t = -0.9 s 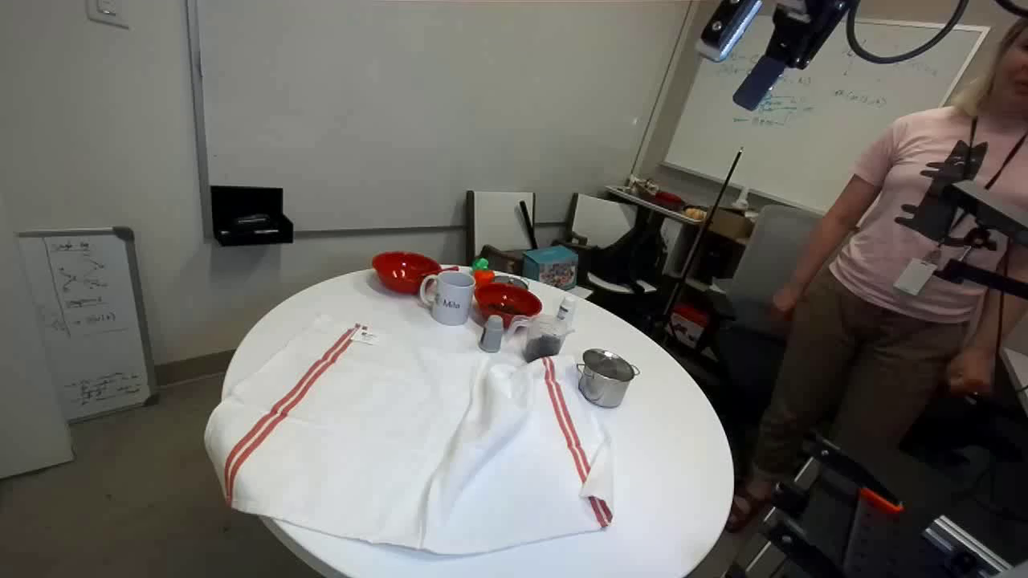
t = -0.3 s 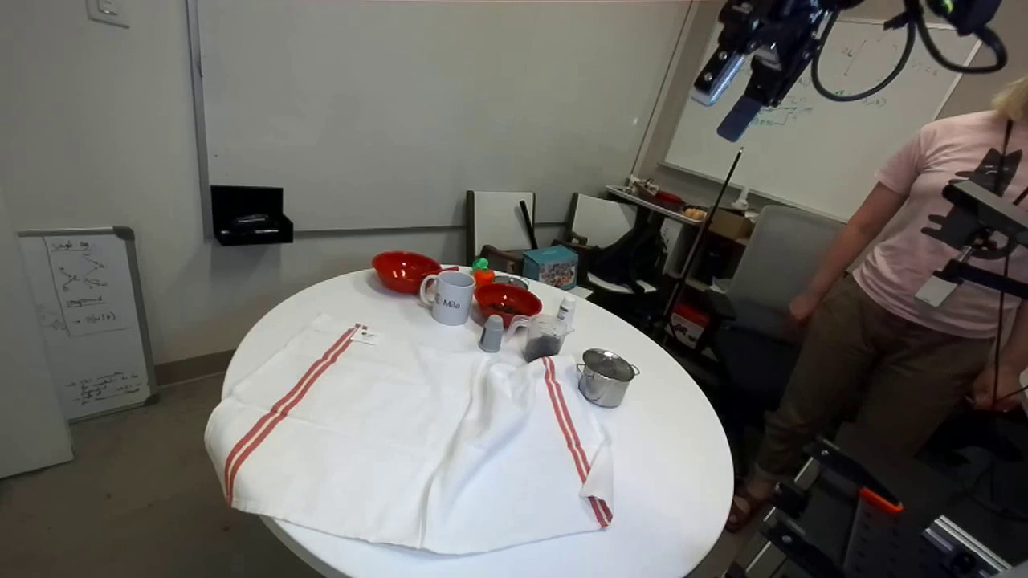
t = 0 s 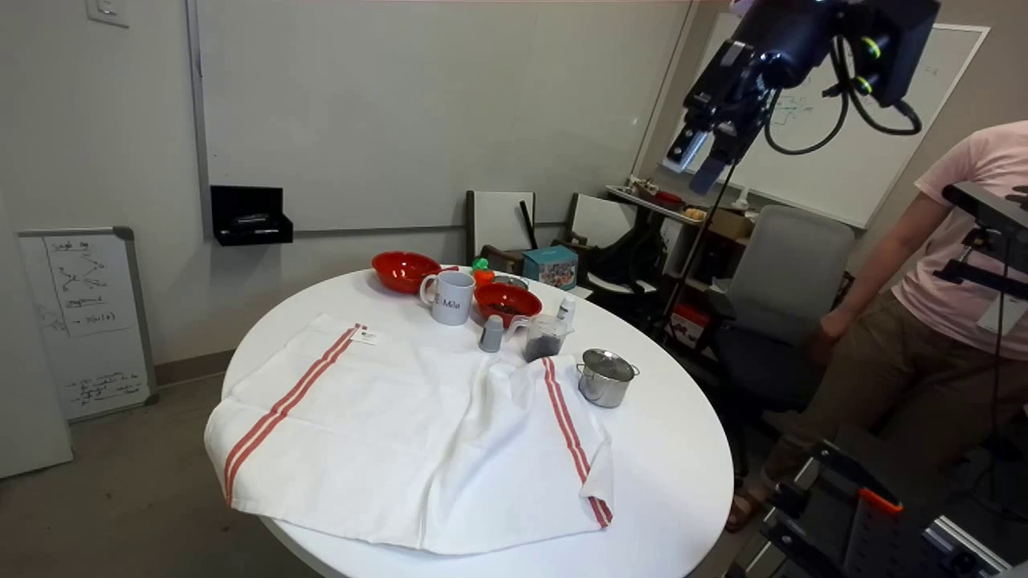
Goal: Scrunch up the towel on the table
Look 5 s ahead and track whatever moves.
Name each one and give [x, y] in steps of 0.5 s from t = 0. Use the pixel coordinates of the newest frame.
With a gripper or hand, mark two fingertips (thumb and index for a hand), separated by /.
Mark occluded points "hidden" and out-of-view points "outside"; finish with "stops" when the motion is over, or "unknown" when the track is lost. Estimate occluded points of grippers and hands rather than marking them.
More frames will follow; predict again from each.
human hand on the left: [829, 340]/[818, 342] [860, 340]/[849, 342] [864, 340]/[852, 342] [858, 338]/[846, 341] [856, 339]/[845, 342] [847, 337]/[836, 340] [817, 325]/[808, 329] [787, 314]/[777, 319] stops
human hand on the right: outside outside outside outside outside [1004, 443]/[1014, 454] [975, 427]/[985, 438] [932, 399]/[940, 409] [925, 392]/[933, 401] stops
gripper: [693, 190]/[669, 170] [642, 242]/[603, 242] [617, 257]/[572, 260] [624, 272]/[564, 267] [579, 298]/[522, 296] [536, 334]/[482, 339] [518, 363]/[463, 373] [508, 378]/[449, 383] [532, 386]/[475, 389] [538, 409]/[482, 410] [524, 413]/[484, 411]

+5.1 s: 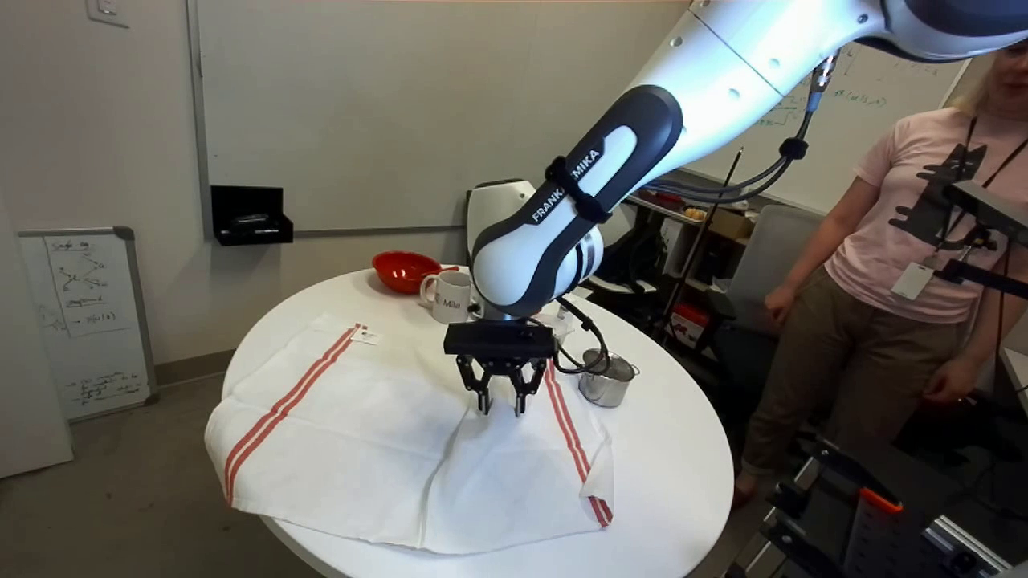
white towel with red stripes: [411, 437] [410, 435] [387, 421] [369, 401] [418, 369] [460, 332] [472, 313] [477, 305] [473, 315] [466, 338] [459, 366]
gripper: [518, 414]/[486, 412] [489, 409]/[488, 409] [475, 360]/[474, 359] [484, 314]/[483, 314] [496, 240]/[495, 240] [508, 179]/[507, 178] [508, 177]/[507, 176] [506, 150]/[505, 150] [505, 168]/[504, 168] [493, 209]/[492, 209] [489, 282]/[489, 281]

